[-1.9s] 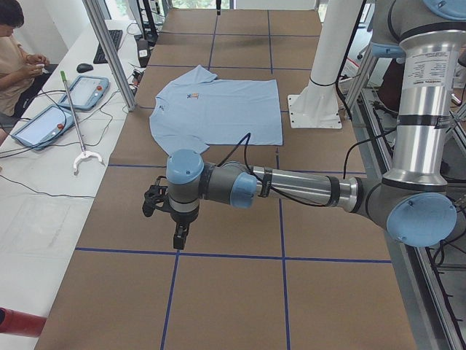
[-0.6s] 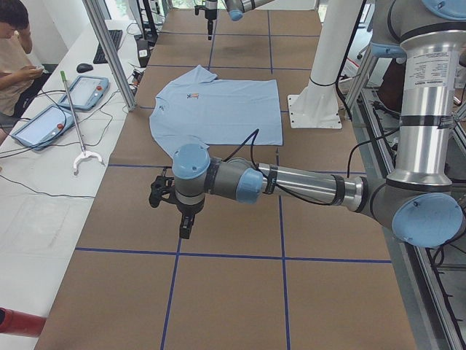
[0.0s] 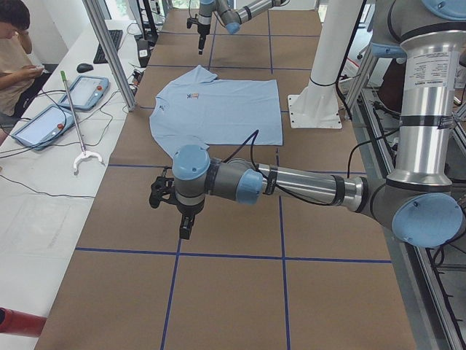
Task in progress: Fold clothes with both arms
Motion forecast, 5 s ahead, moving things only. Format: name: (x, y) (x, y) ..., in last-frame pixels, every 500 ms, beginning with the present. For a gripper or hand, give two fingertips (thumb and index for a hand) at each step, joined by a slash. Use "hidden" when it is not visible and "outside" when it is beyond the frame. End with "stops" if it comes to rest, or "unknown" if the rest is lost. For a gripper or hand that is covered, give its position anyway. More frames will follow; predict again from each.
hand on the right: (18, 31)/(20, 26) (39, 54)/(44, 57) (40, 57)/(46, 61) (40, 57)/(45, 61) (39, 57)/(45, 61) (40, 58)/(46, 62) (42, 59)/(47, 63) (43, 60)/(47, 64) (41, 58)/(46, 63) (39, 57)/(44, 61) (38, 56)/(43, 60)
robot's left gripper: (186, 234)/(193, 209) (186, 234)/(193, 209) (187, 234)/(193, 209) (187, 234)/(193, 209) (186, 233)/(193, 208) (186, 233)/(193, 207) (184, 217)/(193, 194) (187, 188)/(193, 167) (178, 172)/(181, 154) (178, 170)/(179, 154) (179, 168)/(180, 156)
robot's right gripper: (199, 59)/(201, 53) (197, 66)/(200, 60) (199, 67)/(201, 63) (199, 66)/(199, 66) (197, 73)/(197, 73) (191, 84)/(191, 84) (187, 87)/(191, 85) (191, 81)/(198, 76) (196, 76)/(202, 71) (199, 73)/(205, 69) (199, 73)/(206, 68)

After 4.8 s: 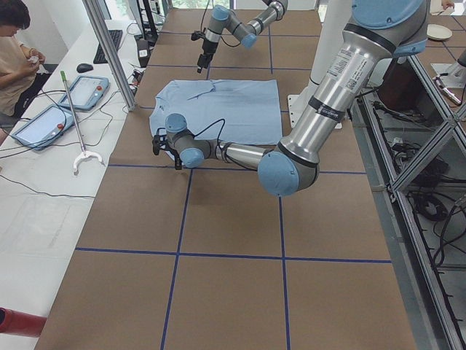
hand on the left: (35, 62)/(39, 64) (35, 61)/(39, 64) (36, 61)/(39, 64) (36, 61)/(40, 63) (37, 61)/(40, 64) (37, 62)/(41, 66) (38, 65)/(43, 69) (40, 72)/(45, 76) (42, 80)/(47, 83) (42, 84)/(46, 88) (40, 87)/(45, 91)
hand on the right: (38, 56)/(43, 61) (38, 56)/(43, 60) (38, 56)/(44, 60) (38, 56)/(44, 60) (39, 57)/(45, 61) (42, 60)/(47, 64) (45, 63)/(50, 68) (47, 68)/(52, 71) (49, 72)/(55, 74) stops
robot's left gripper: (180, 169)/(180, 155) (179, 168)/(180, 158) (179, 167)/(180, 161) (179, 165)/(180, 162) (179, 153)/(179, 153) (189, 124)/(189, 124) (189, 119)/(189, 119) (188, 114)/(186, 110) (206, 111)/(203, 98) (230, 109)/(227, 95) (235, 110)/(232, 96)
robot's right gripper: (199, 73)/(205, 69) (199, 72)/(205, 68) (199, 72)/(205, 68) (199, 71)/(206, 67) (201, 70)/(207, 66) (203, 69)/(209, 65) (203, 69)/(209, 65) (203, 68)/(209, 64) (216, 70)/(222, 66) (249, 82)/(255, 77) (265, 84)/(271, 78)

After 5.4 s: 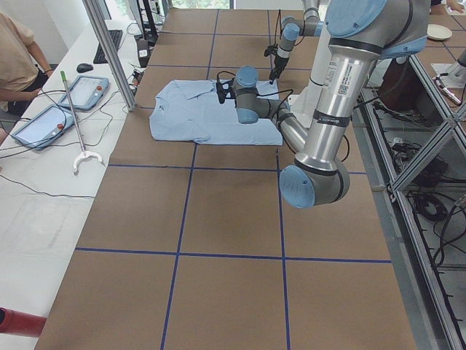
hand on the right: (48, 74)/(53, 77) (39, 60)/(41, 60) (30, 46)/(29, 43) (22, 35)/(20, 31) (19, 36)/(16, 31) (16, 36)/(13, 31) (13, 36)/(11, 31) (14, 36)/(12, 30) (15, 36)/(13, 30) (17, 38)/(15, 33) (22, 39)/(20, 34)
robot's left gripper: (236, 107)/(233, 93) (237, 106)/(234, 92) (237, 106)/(234, 92) (258, 118)/(252, 105) (275, 133)/(269, 123) (281, 143)/(275, 132) (282, 146)/(275, 136) (280, 144)/(277, 140) (280, 137)/(279, 137) (285, 127)/(285, 127) (271, 114)/(271, 114)
robot's right gripper: (271, 84)/(277, 78) (274, 84)/(278, 80) (275, 81)/(275, 80) (274, 79)/(274, 79) (275, 80)/(275, 79) (274, 80)/(274, 80) (274, 80)/(274, 80) (274, 80)/(274, 80) (274, 78)/(274, 78) (275, 72)/(275, 71) (264, 69)/(264, 69)

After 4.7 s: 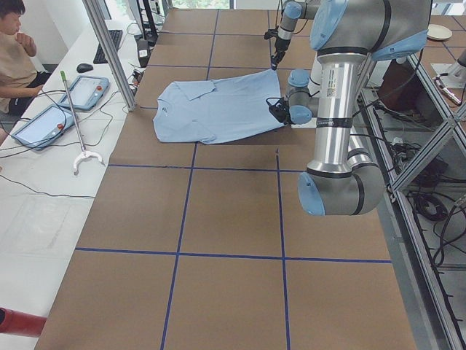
light blue T-shirt: (220, 108) (212, 110) (202, 110) (193, 110) (191, 110) (191, 110) (190, 111) (190, 111) (190, 112) (191, 111) (194, 110)
robot's left gripper: (285, 122)/(285, 122) (256, 113)/(256, 113) (211, 122)/(211, 122) (179, 128)/(179, 128) (169, 132)/(169, 132) (166, 137)/(165, 135) (168, 135)/(166, 125) (173, 132)/(171, 120) stops
robot's right gripper: (273, 69)/(273, 69) (252, 70)/(252, 70) (214, 63)/(214, 63) (187, 65)/(187, 65) (180, 71)/(180, 71) (179, 72)/(180, 72) (182, 74)/(185, 72) (212, 78)/(216, 76) (221, 81)/(225, 78) (218, 80)/(222, 78) (218, 80)/(218, 79)

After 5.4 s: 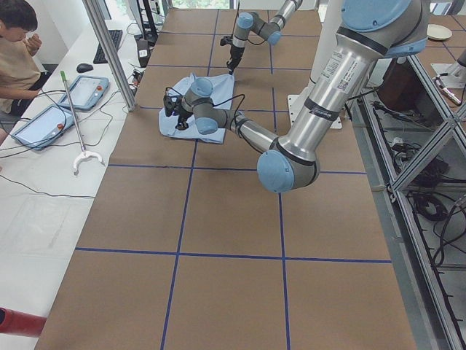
light blue T-shirt: (197, 109) (221, 101) (245, 93) (251, 92) (253, 91) (253, 91) (253, 91) (253, 91) (250, 93) (246, 95) (235, 100)
hand on the left: (38, 90)/(42, 93) (45, 77)/(49, 80) (52, 63)/(57, 66) (45, 64)/(50, 68) (36, 67)/(41, 72) (30, 63)/(35, 68) (25, 61)/(30, 65) (21, 58)/(25, 62) stops
hand on the right: (27, 42)/(23, 39) (37, 50)/(38, 50) (47, 59)/(53, 60) (43, 63)/(49, 65) (35, 65)/(41, 68) (29, 64)/(34, 68) outside outside outside outside outside
robot's left gripper: (177, 129)/(175, 117) (184, 122)/(182, 109) (202, 113)/(201, 100) (220, 115)/(216, 100) (239, 121)/(233, 106) (248, 126)/(242, 112) (251, 127)/(246, 116) (249, 126)/(247, 120) (243, 122)/(243, 121) (219, 117)/(219, 117) (184, 117)/(184, 117)
robot's right gripper: (227, 75)/(227, 75) (260, 67)/(260, 67) (290, 68)/(290, 67) (298, 69)/(300, 66) (272, 67)/(279, 61) (249, 69)/(256, 64) (246, 69)/(251, 64) (246, 69)/(252, 64) (246, 69)/(252, 64) (244, 68)/(250, 64) (242, 68)/(248, 65)

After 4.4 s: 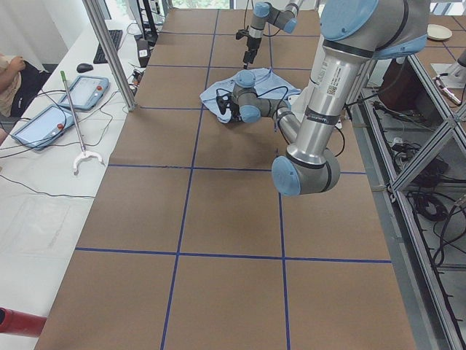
light blue T-shirt: (248, 94) (237, 99) (226, 105) (214, 110) stops
hand on the left: (20, 58)/(25, 62) (20, 57)/(25, 62) (19, 57)/(24, 62) (19, 57)/(24, 62) (32, 65)/(37, 69) (37, 68)/(42, 72) (34, 68)/(39, 72) (32, 68)/(37, 73) (34, 73)/(39, 77) (40, 81)/(45, 85) (41, 88)/(46, 91)
hand on the right: outside outside outside (32, 66)/(38, 69) (34, 65)/(39, 69) (34, 64)/(39, 68) (32, 64)/(38, 68) (31, 63)/(36, 67) (37, 64)/(42, 68) (48, 67)/(53, 69) (53, 69)/(58, 71)
robot's left gripper: (224, 118)/(224, 118) (190, 116)/(190, 116) (170, 119)/(170, 119) (183, 119)/(181, 110) (187, 120)/(185, 110) stops
robot's right gripper: (245, 69)/(251, 64) (243, 68)/(248, 65) (240, 71)/(246, 68) (238, 80)/(243, 77) (249, 94)/(249, 88) (255, 99)/(253, 94) (257, 99)/(254, 95) (255, 97)/(255, 97) (255, 93)/(255, 93) (256, 87)/(256, 87) (260, 87)/(259, 85)

